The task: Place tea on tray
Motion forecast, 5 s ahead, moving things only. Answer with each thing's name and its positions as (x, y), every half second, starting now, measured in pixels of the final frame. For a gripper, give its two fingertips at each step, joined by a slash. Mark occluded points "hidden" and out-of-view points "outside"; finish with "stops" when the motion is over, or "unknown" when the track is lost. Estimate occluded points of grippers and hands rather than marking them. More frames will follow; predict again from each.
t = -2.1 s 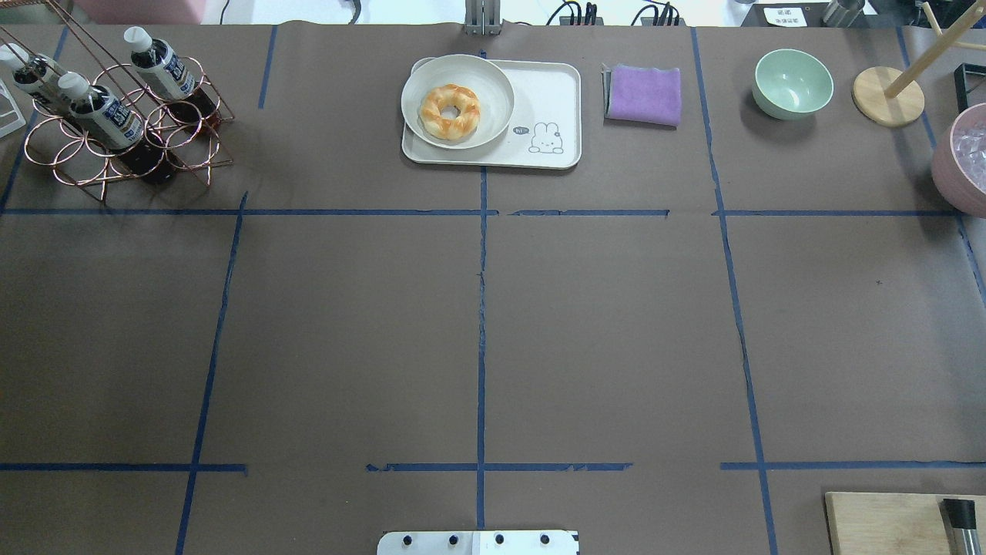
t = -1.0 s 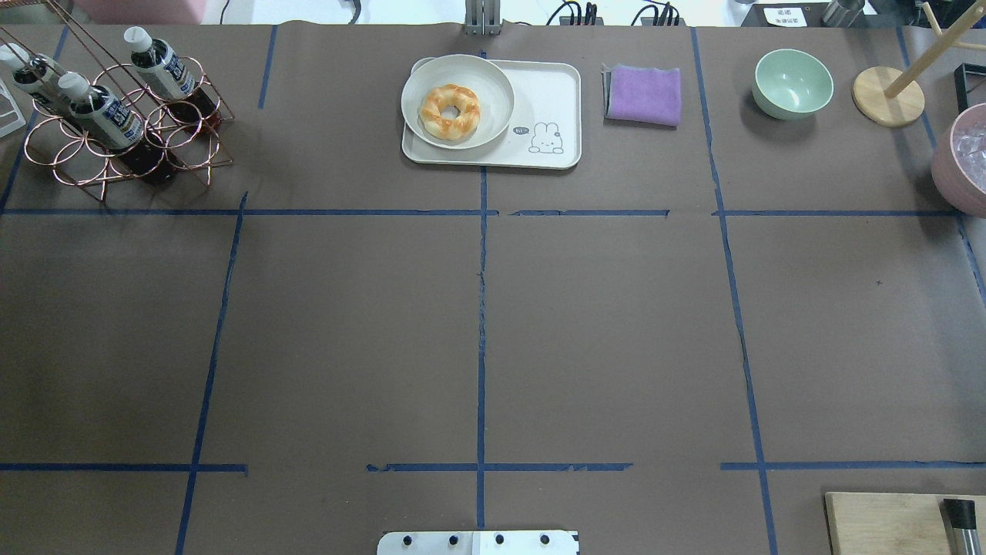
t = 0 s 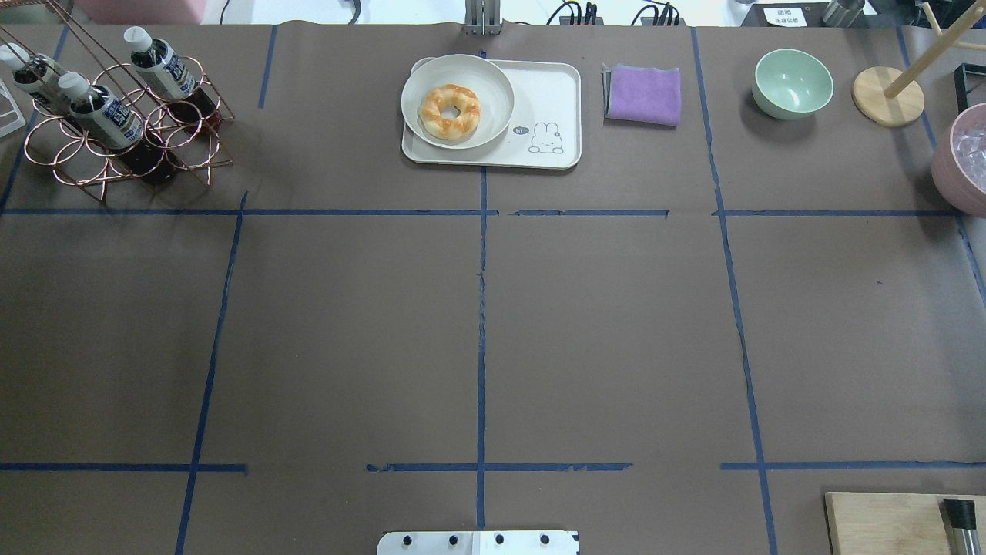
robot's left gripper: outside outside/(40, 83) (28, 95)/(94, 93) (52, 91)/(115, 89) (57, 93)/(117, 92) (51, 86)/(108, 86) (48, 83)/(101, 83) (51, 83)/(100, 83) (54, 83)/(100, 83) (61, 82)/(97, 82) (65, 81)/(94, 80)

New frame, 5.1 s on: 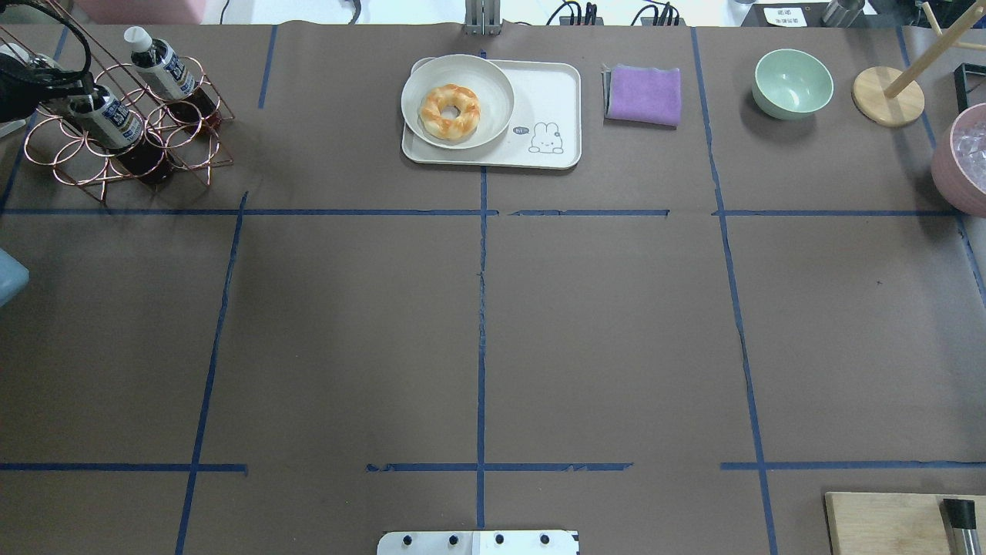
dark tea bottle with white cap: (120, 131) (115, 127) (105, 119) (92, 109) (78, 97) (64, 83) (62, 73) (116, 91) (275, 157) (410, 195) hidden
robot's left gripper: (66, 80)/(93, 79) (67, 75)/(90, 74) (52, 61)/(76, 61) (37, 50)/(61, 50) (9, 31)/(33, 30) outside/(11, 12) outside (53, 10)/(83, 12) (251, 99)/(281, 102) (386, 136)/(413, 136) (445, 156)/(471, 154)

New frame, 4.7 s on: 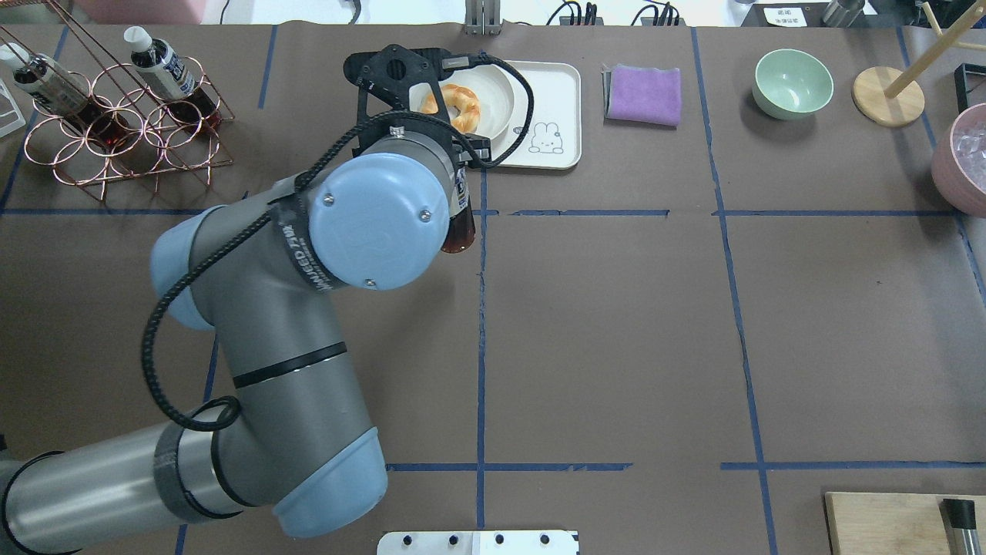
dark tea bottle with white cap: (451, 197) hidden hidden hidden hidden (490, 233) stops
robot's left gripper: (418, 143)/(444, 142) (455, 167)/(480, 166) (464, 184)/(488, 183) (460, 186)/(492, 185) (445, 185)/(508, 185) (389, 183)/(461, 189) (236, 187)/(308, 200) (16, 170)/(92, 195) outside outside outside
robot's right gripper: outside outside outside outside outside outside outside outside outside outside (879, 170)/(935, 171)

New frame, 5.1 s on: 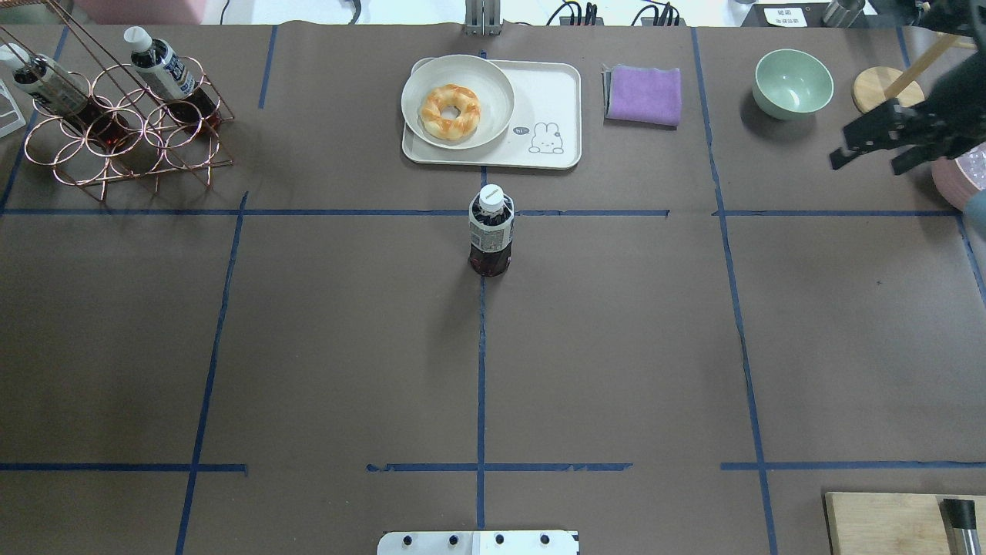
robot's right gripper: (831, 166)/(889, 170) (631, 176)/(697, 190) (511, 197)/(583, 209) (453, 187)/(522, 194) (454, 185)/(516, 189) (461, 189)/(514, 190) (470, 194)/(512, 194) (470, 194)/(511, 195) (472, 194)/(508, 195) (472, 198)/(508, 199) (473, 207)/(508, 207)

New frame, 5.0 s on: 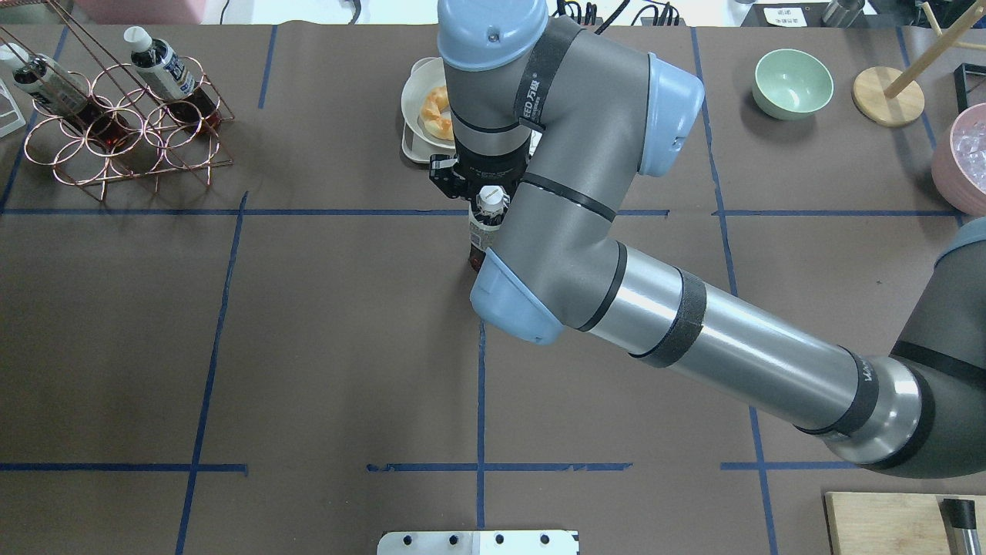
dark tea bottle with white cap: (490, 233) (490, 233) (490, 233) (490, 233) (490, 230) (509, 180) (529, 140) (548, 102) (556, 91) (554, 98) (553, 102)
robot's right gripper: (474, 206)/(509, 206) (471, 213)/(505, 212) (474, 207)/(509, 205) (475, 204)/(509, 203) (478, 202)/(502, 201) (495, 153)/(519, 153) (528, 64)/(551, 65) (546, 42)/(569, 42) (549, 50)/(571, 50) (541, 58)/(565, 57) (518, 50)/(576, 49)

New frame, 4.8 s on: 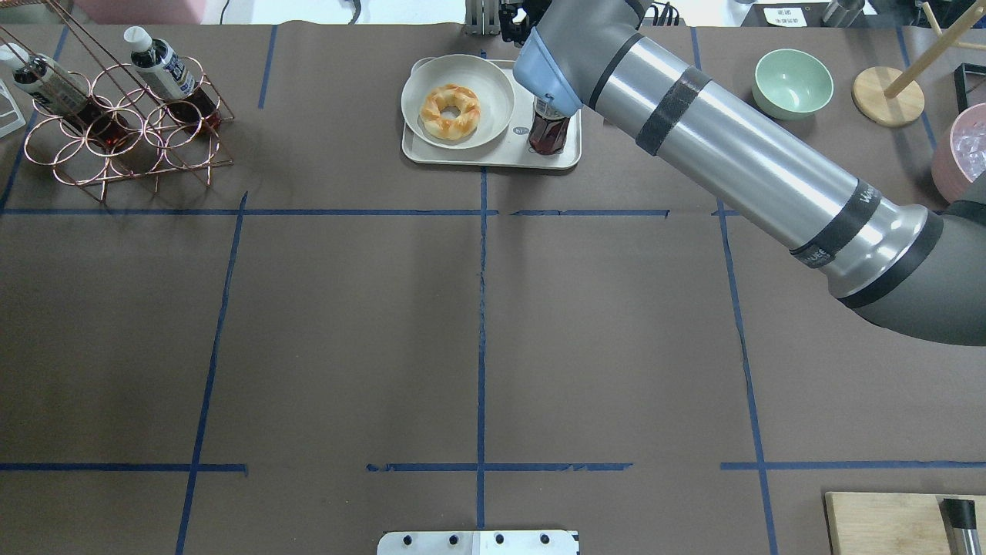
robot's right gripper: (527, 57)/(571, 57) (530, 25)/(595, 28) (677, 54)/(742, 46) (860, 128)/(920, 108) outside outside outside stops

